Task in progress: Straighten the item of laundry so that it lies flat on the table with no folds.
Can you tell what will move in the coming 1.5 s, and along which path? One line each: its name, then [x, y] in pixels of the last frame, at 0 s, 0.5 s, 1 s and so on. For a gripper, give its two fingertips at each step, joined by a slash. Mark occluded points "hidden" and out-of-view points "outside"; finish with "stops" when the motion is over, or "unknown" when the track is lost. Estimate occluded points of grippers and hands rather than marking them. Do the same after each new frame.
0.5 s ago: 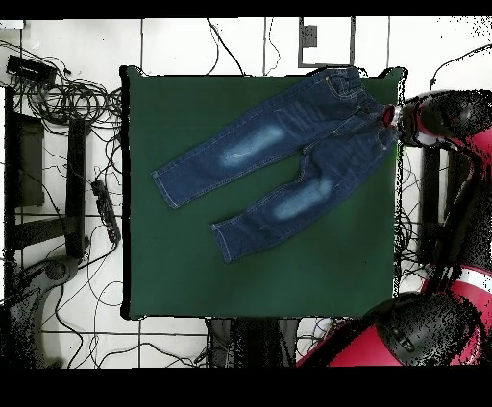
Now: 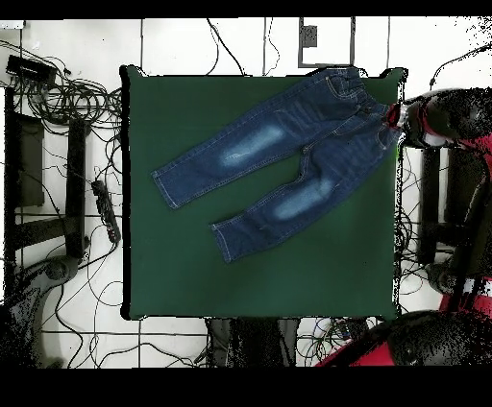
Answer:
gripper: [391, 115]/[407, 117] [401, 108]/[418, 110] [396, 111]/[413, 113] [376, 114]/[393, 118]

